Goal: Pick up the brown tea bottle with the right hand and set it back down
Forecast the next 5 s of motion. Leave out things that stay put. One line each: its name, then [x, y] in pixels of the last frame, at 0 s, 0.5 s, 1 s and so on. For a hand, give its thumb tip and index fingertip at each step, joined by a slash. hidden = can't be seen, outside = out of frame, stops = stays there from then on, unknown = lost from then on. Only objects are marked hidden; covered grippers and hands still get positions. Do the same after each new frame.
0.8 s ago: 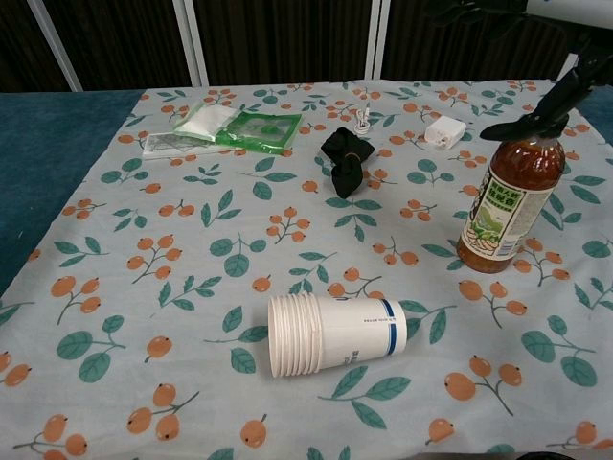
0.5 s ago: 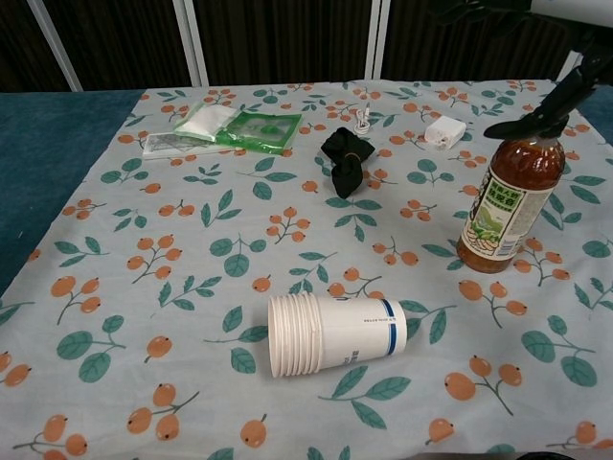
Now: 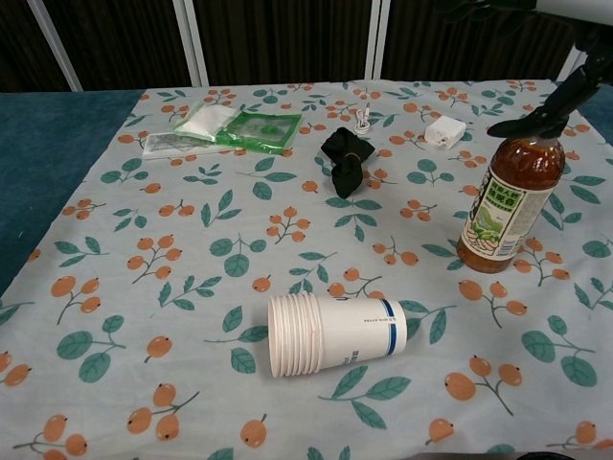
brown tea bottle: [511, 195] [511, 195] [511, 195] [511, 195] [511, 195] [507, 195] [503, 182] [515, 133] [538, 63] [533, 19] [507, 8]
right robot hand: [488, 131]/[436, 8] [510, 119]/[469, 2] outside [574, 246]/[566, 141] [540, 241]/[541, 144] [494, 231]/[502, 143] [473, 207]/[482, 130] [482, 160]/[496, 85] [514, 105]/[527, 20] [536, 75]/[549, 0] outside

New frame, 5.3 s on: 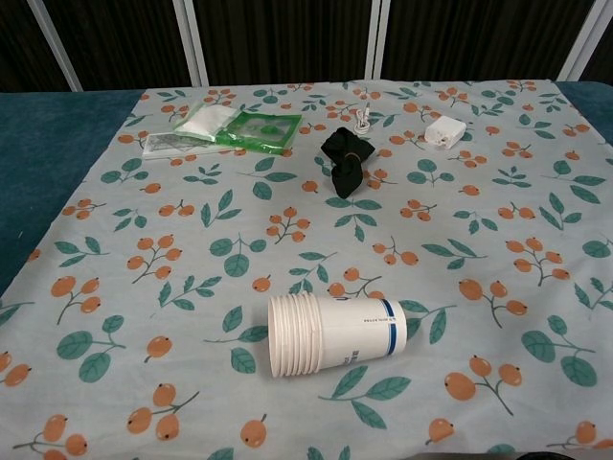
brown tea bottle: hidden [532, 13] [557, 13] [550, 5] hidden [540, 60] [512, 115] [494, 136] [482, 168] [474, 176] [474, 176]
right robot hand: outside [500, 0]/[517, 0] outside outside outside [524, 41]/[530, 17] [473, 129]/[491, 73] [457, 153]/[476, 94] [447, 186]/[467, 118] [448, 196]/[462, 118] [462, 192]/[481, 97]

